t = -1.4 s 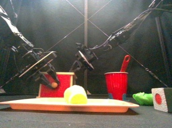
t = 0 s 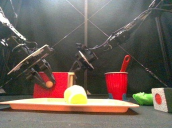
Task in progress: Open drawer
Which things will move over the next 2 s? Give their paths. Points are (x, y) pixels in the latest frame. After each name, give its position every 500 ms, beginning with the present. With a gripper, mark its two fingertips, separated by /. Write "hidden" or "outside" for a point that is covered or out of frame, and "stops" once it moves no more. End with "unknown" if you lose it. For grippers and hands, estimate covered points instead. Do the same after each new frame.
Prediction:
red wooden drawer: (52, 85) (53, 84) (54, 85) (55, 85) (56, 86)
left gripper: (47, 89)/(55, 83) (49, 86)/(56, 80) (51, 87)/(59, 81) (51, 87)/(60, 78) (51, 87)/(61, 76)

